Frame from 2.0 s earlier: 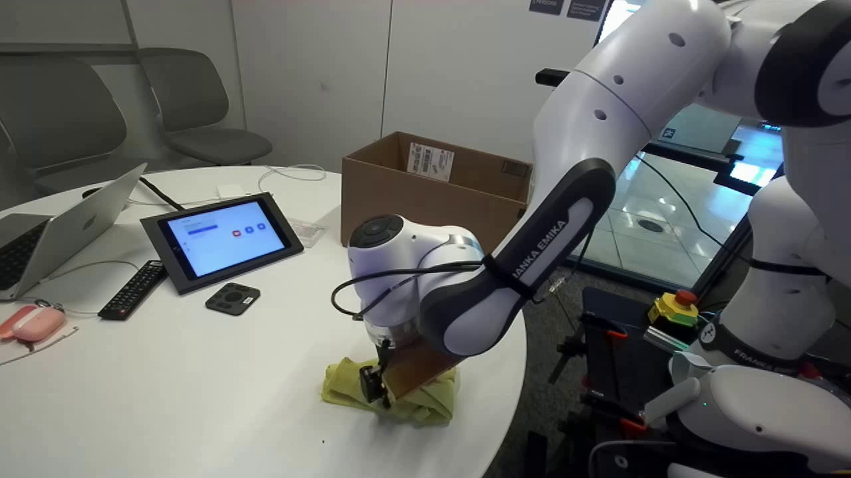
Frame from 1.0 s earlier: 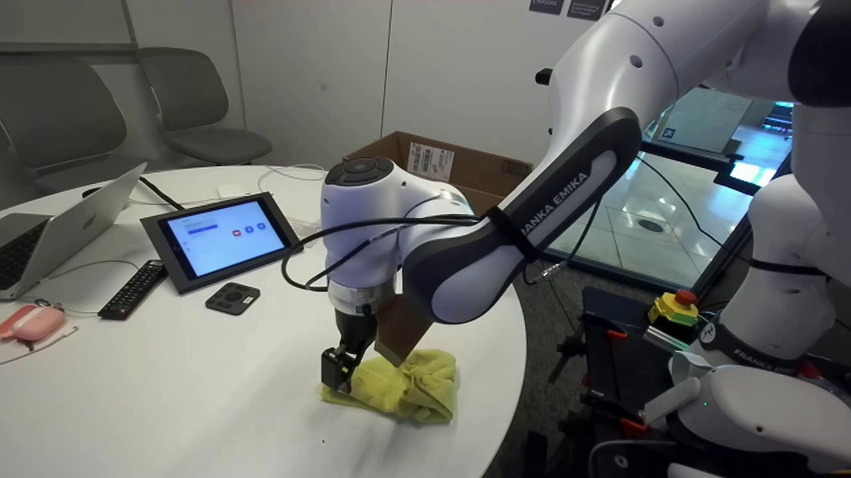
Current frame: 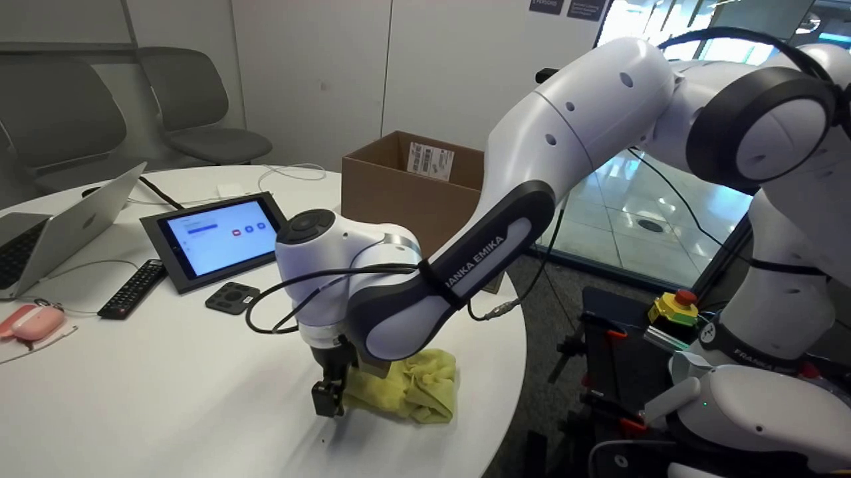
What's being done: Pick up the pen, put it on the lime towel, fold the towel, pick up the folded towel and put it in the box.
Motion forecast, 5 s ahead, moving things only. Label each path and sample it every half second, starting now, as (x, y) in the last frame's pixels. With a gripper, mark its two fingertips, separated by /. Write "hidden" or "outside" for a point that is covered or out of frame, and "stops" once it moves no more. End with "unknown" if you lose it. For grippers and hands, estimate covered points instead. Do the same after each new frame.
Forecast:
lime towel: (396, 385) (397, 385) (400, 385) (400, 385) (410, 385) (422, 389) (432, 382) (451, 383) (465, 388) (420, 362) (392, 362)
gripper: (356, 366)/(339, 410) (357, 368)/(340, 411) (349, 378)/(342, 395) (348, 379)/(346, 382) (358, 375)/(356, 377) (374, 371)/(372, 374) (395, 344)/(392, 345) (429, 339)/(426, 340) (437, 336)/(434, 338) (395, 308)/(392, 309) (363, 319)/(360, 319)

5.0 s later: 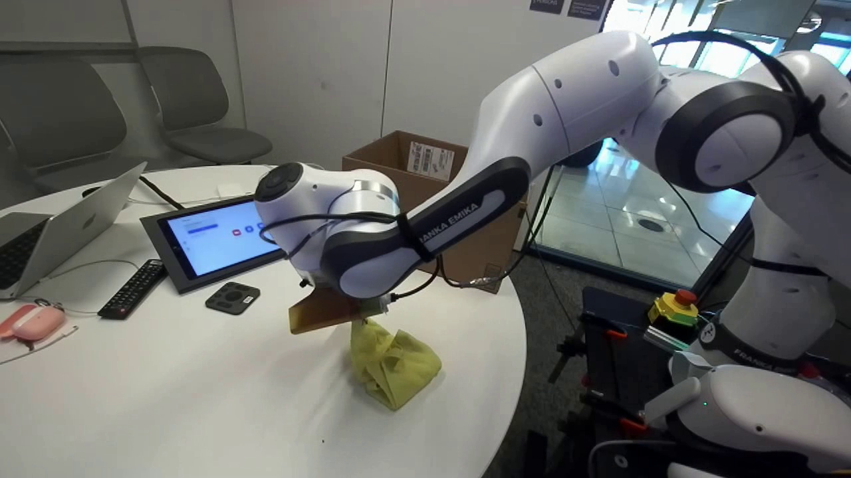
lime towel: (392, 362) (403, 365) (414, 370) (430, 383) (425, 414) (404, 418) (362, 394) (343, 365) (343, 337) (339, 343) (325, 383)
gripper: (363, 319)/(360, 319) (370, 323)/(367, 324) (406, 314)/(403, 315) (430, 340)/(428, 341) (427, 375)/(424, 377) (406, 379)/(403, 381) (360, 347)/(357, 348) (354, 312)/(351, 313) (360, 285)/(358, 286) (355, 298)/(352, 298) (342, 343)/(338, 344)

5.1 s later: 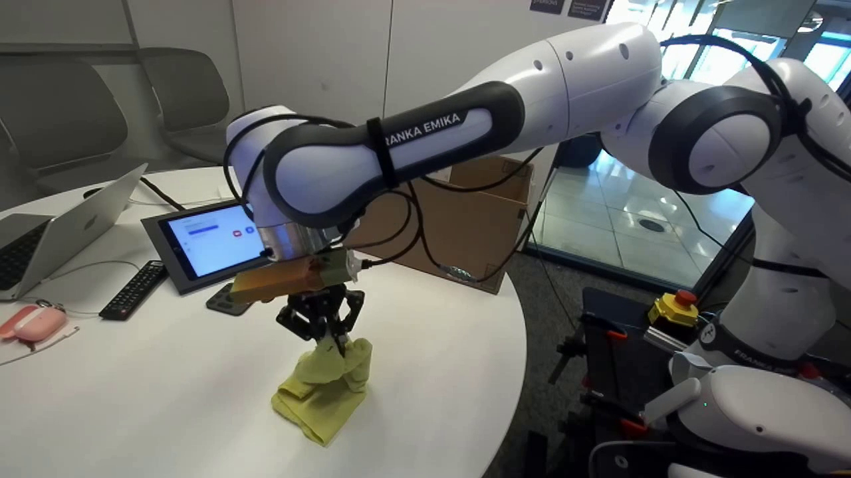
lime towel: (323, 389) (322, 403) (323, 425) (324, 428) (325, 427) (325, 427) (326, 426) (329, 425) (334, 420) (340, 353) (347, 286)
gripper: (340, 351)/(337, 352) (335, 406)/(331, 407) (337, 429)/(307, 441) (335, 412)/(267, 449) (354, 387)/(298, 420) (369, 382)/(323, 412) (376, 398)/(332, 428) (376, 404)/(341, 427) (362, 400)/(354, 404) (354, 356)/(354, 356) (359, 279)/(359, 279)

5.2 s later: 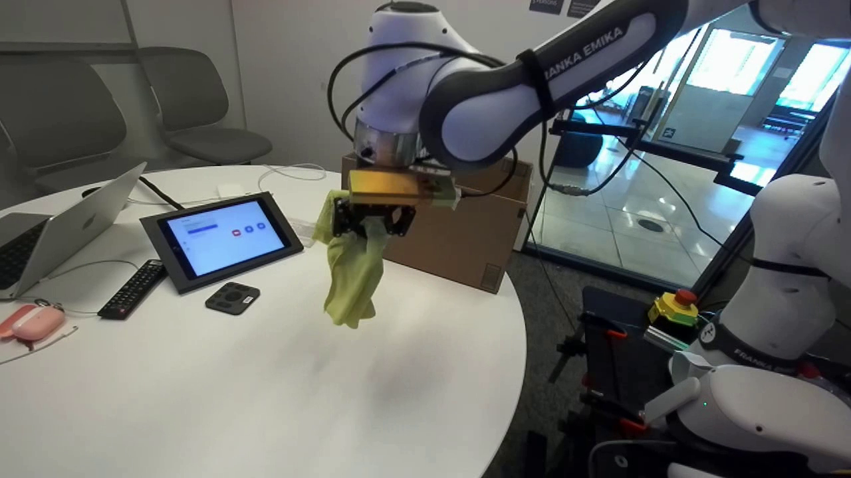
lime towel: (350, 259) (384, 207) (415, 160) (427, 147) (427, 143) (433, 153) (443, 170) hidden hidden hidden hidden
gripper: (368, 248)/(368, 248) (403, 182)/(403, 182) (435, 147)/(435, 147) (450, 136)/(450, 136) (452, 131)/(452, 131) (456, 142)/(456, 142) (462, 166)/(462, 166) (457, 191)/(457, 191) (447, 214)/(445, 214) (452, 210)/(435, 206) (460, 180)/(430, 177)

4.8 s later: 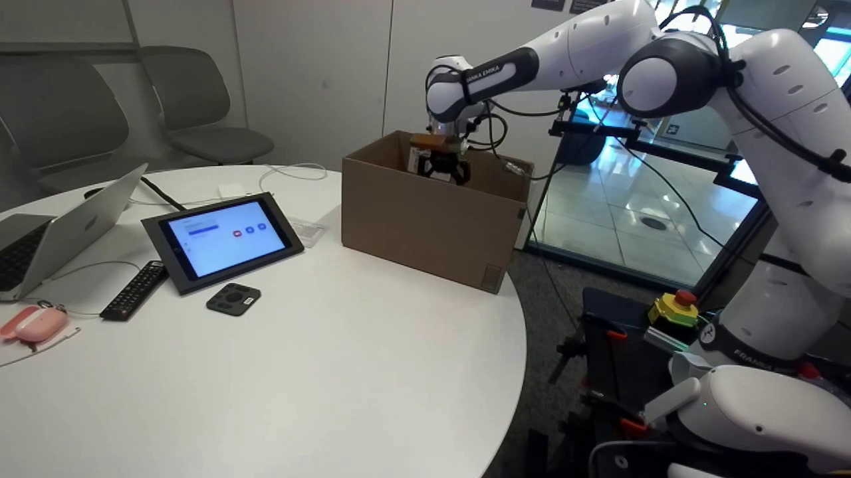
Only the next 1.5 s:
gripper: (457, 194)/(430, 190) (463, 157)/(431, 155) (468, 117)/(432, 115) (488, 82)/(453, 81)

